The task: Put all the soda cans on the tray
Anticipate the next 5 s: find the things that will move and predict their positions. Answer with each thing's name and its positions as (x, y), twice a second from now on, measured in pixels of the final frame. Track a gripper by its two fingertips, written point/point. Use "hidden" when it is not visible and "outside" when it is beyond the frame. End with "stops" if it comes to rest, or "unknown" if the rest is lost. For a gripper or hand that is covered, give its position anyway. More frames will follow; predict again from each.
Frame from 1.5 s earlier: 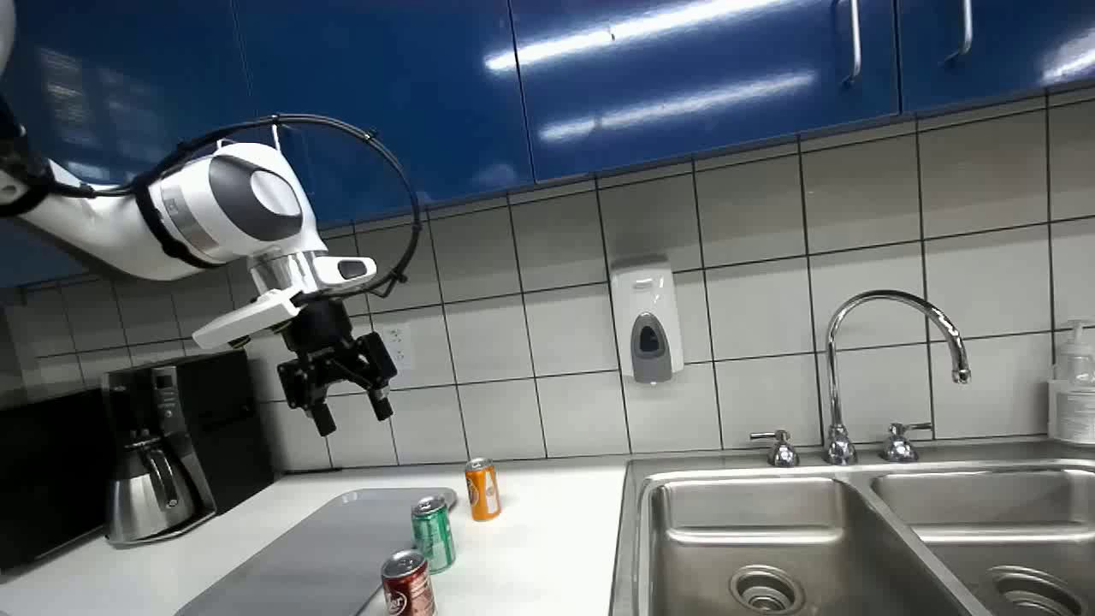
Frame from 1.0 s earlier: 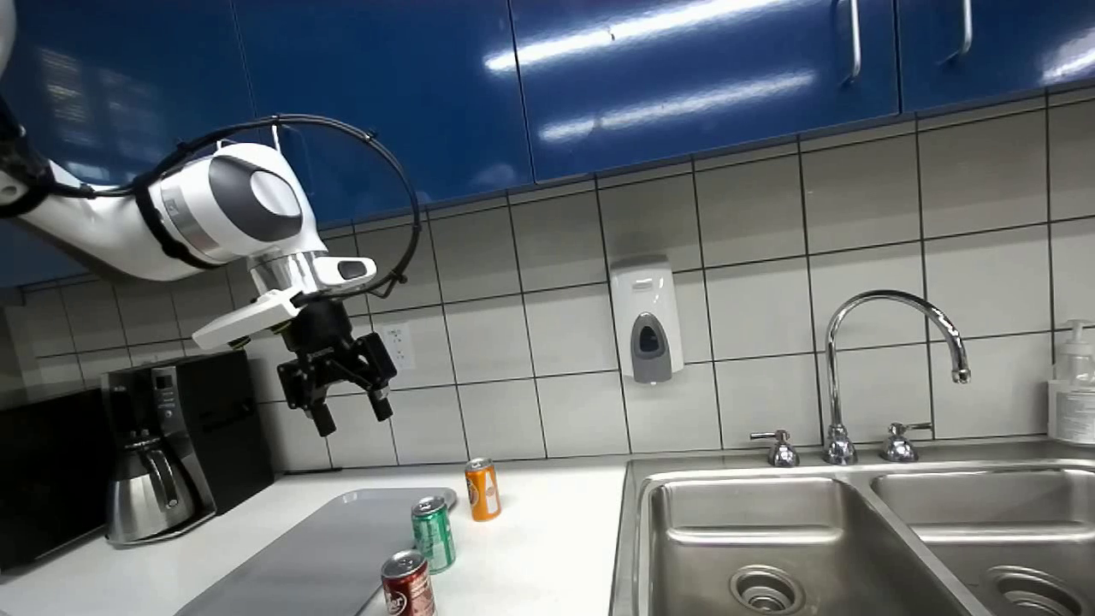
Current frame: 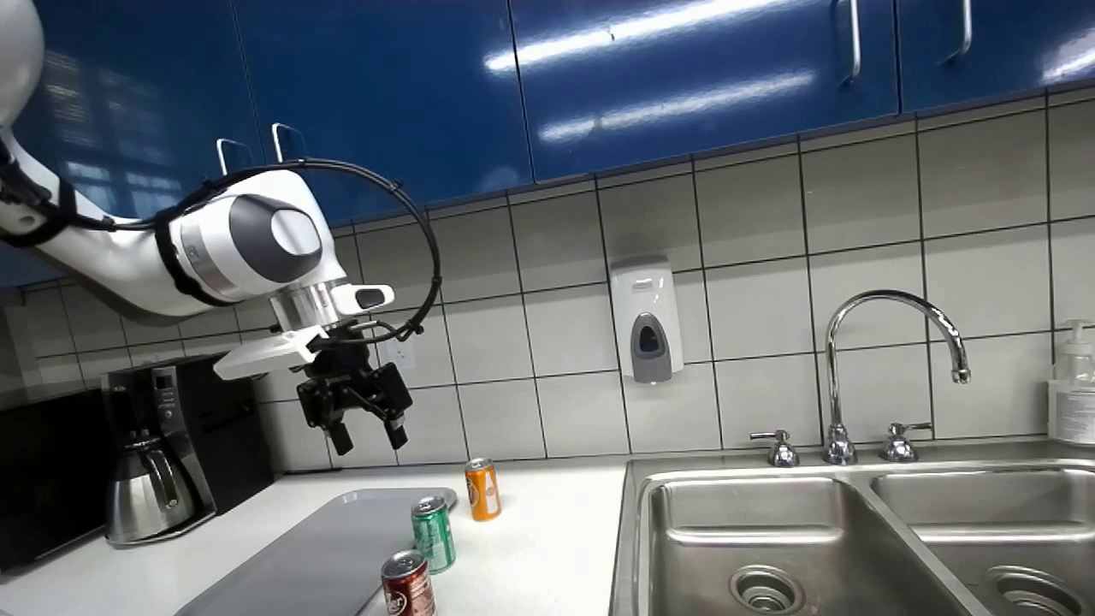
gripper: (402, 444)/(349, 452) (414, 466)/(361, 470) (420, 492)/(366, 492) (426, 509)/(369, 510) (425, 537)/(366, 538) (431, 560)/(372, 560) (440, 571)/(381, 575) (444, 582)/(384, 587) (441, 587)/(386, 591) (435, 590)/(396, 593) (435, 590)/(396, 593)

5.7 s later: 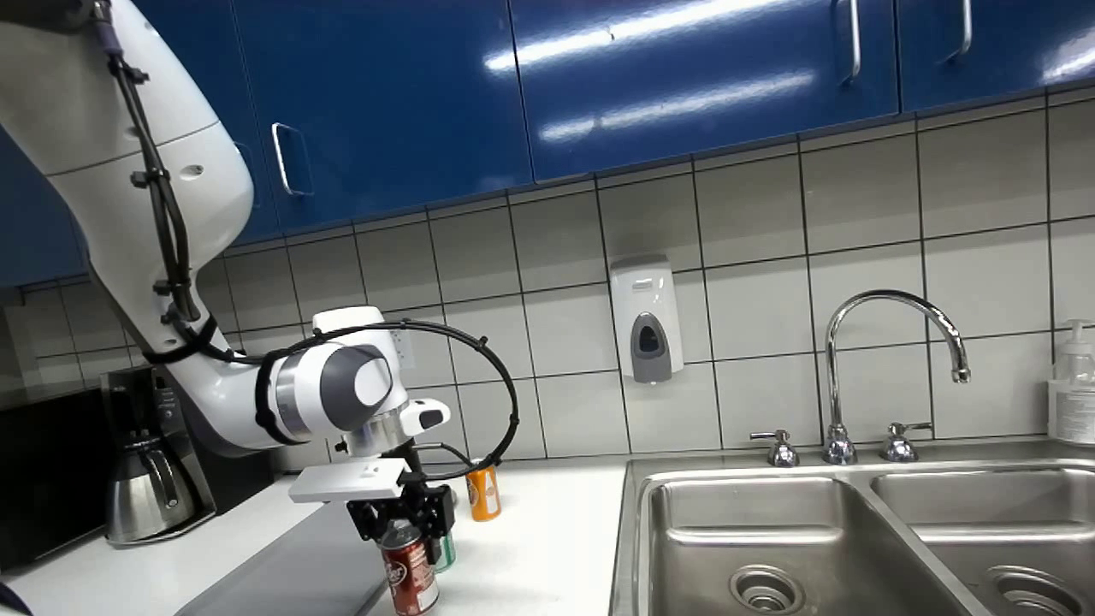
red Dr Pepper can: (407, 570) (386, 550) (366, 532) (352, 533) (339, 534) (327, 544) (316, 558) (306, 572) stops
gripper: (436, 560)/(398, 564) (418, 536)/(379, 541) (395, 521)/(357, 526) (386, 515)/(347, 521) (369, 520)/(330, 528) (346, 530)/(306, 541) (334, 547)/(292, 558) (333, 561)/(290, 574) (336, 562)/(289, 579) (344, 551)/(281, 573) (347, 533)/(286, 555)

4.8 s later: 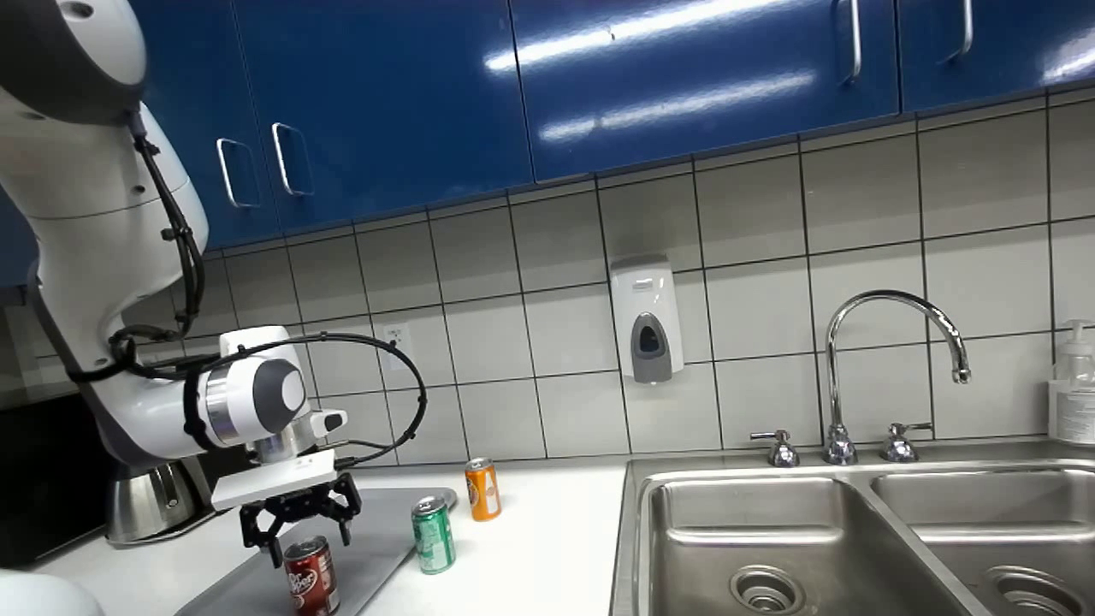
gripper: (345, 542)/(283, 564) (356, 520)/(295, 541) (374, 500)/(316, 519) (394, 491)/(337, 508) (416, 489)/(361, 504) (441, 489)/(387, 503) (453, 493)/(399, 507) (455, 502)/(401, 515) stops

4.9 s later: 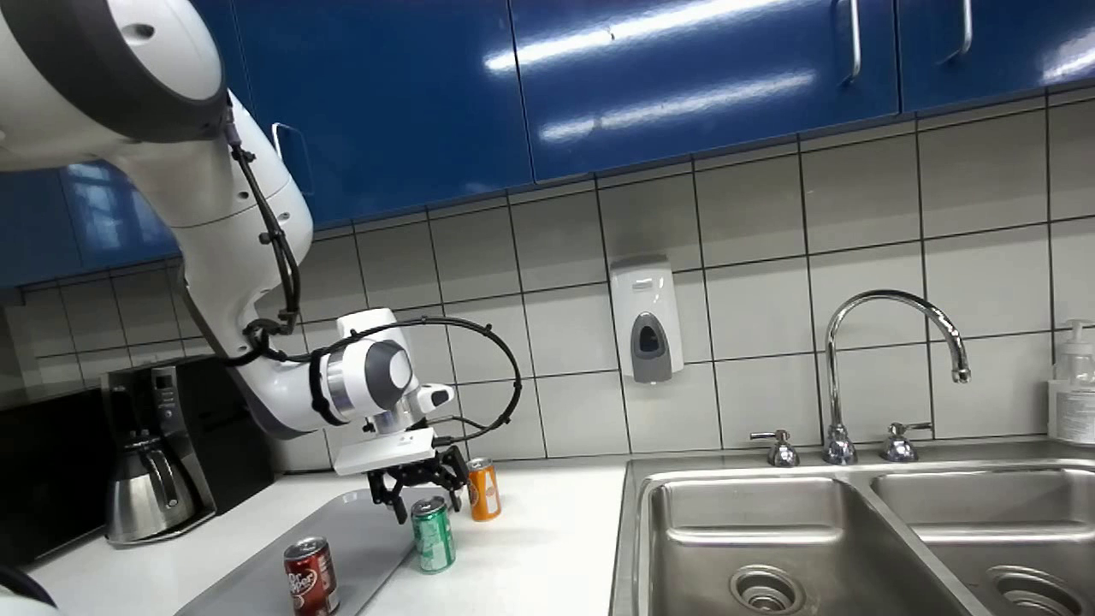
green soda can: (433, 534) (433, 534) (432, 534) (431, 533) (429, 524) (421, 509) (403, 506) (385, 505) (371, 507) (366, 514) (366, 523)
gripper: (457, 508)/(406, 521) (456, 514)/(405, 527) (449, 519)/(415, 528) (449, 519)/(415, 528) (449, 509)/(415, 518) (440, 494)/(406, 503) (421, 493)/(387, 502) (404, 492)/(370, 501) (387, 493)/(352, 503) (384, 501)/(349, 512) (385, 512)/(350, 523)

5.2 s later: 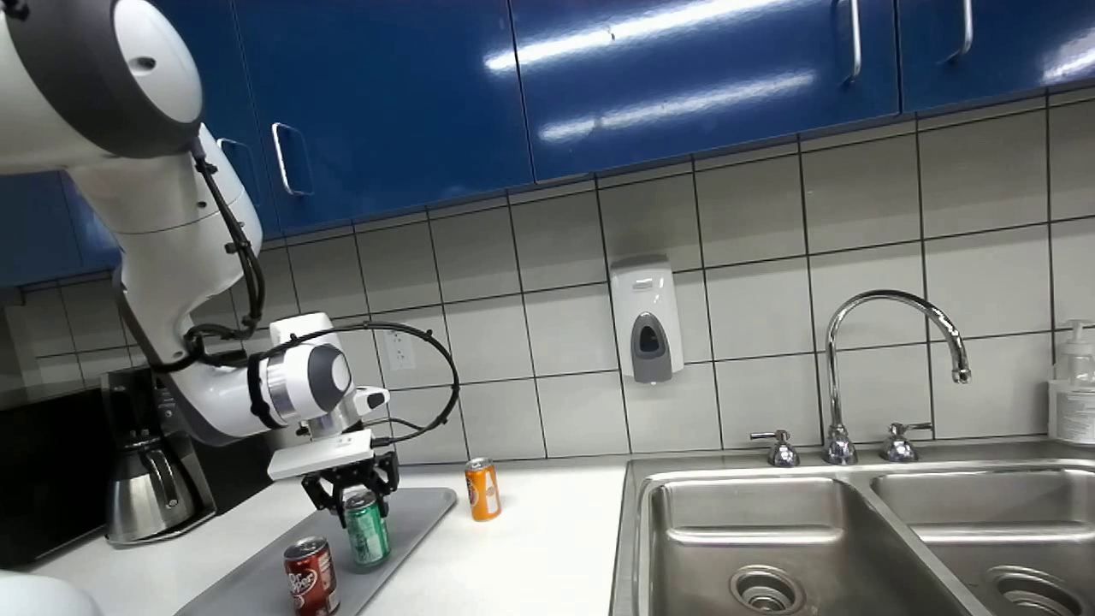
gripper: (385, 513)/(350, 524) (392, 506)/(339, 522) (396, 494)/(344, 510) (403, 475)/(352, 490) (420, 464)/(370, 478) (428, 462)/(379, 474) (428, 463)/(379, 476) (434, 459)/(386, 471) (456, 463)/(409, 474) (470, 463)/(424, 473) (484, 464)/(439, 474)

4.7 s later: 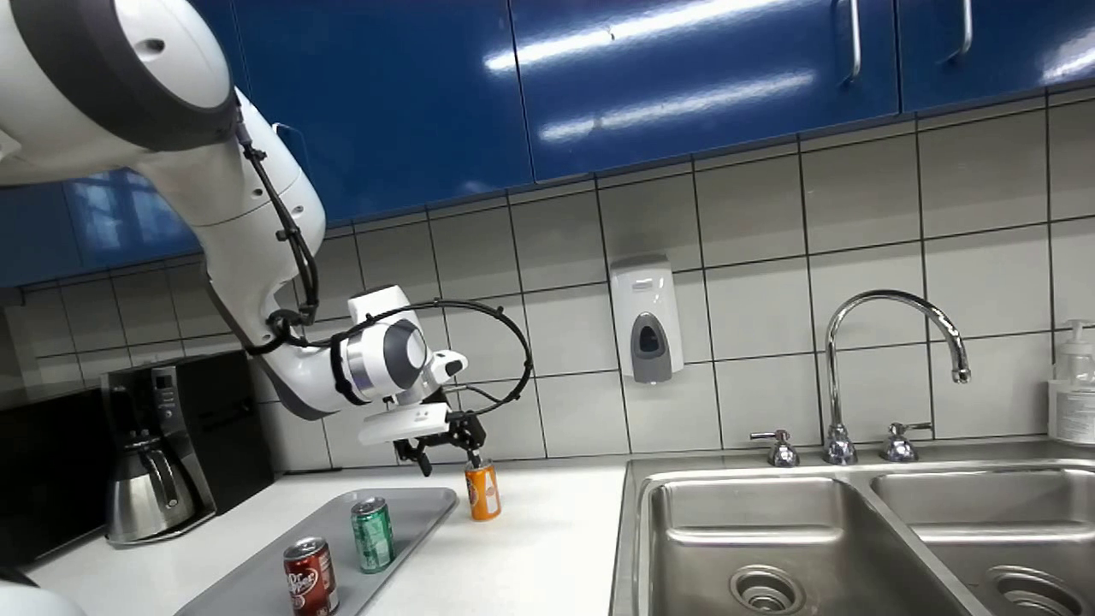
orange soda can: (482, 489) (482, 489) (482, 489) (482, 489) (482, 489) (484, 489) (485, 488) (484, 484) (480, 477) (469, 471) (455, 464)
gripper: (476, 464)/(430, 474) (489, 464)/(445, 474) (495, 468)/(452, 477) (501, 469)/(460, 479) (504, 472)/(463, 481) (503, 477)/(469, 485) (500, 477)/(472, 484) (498, 476)/(470, 483) (495, 468)/(468, 475) (484, 459)/(457, 465) (471, 452)/(444, 459)

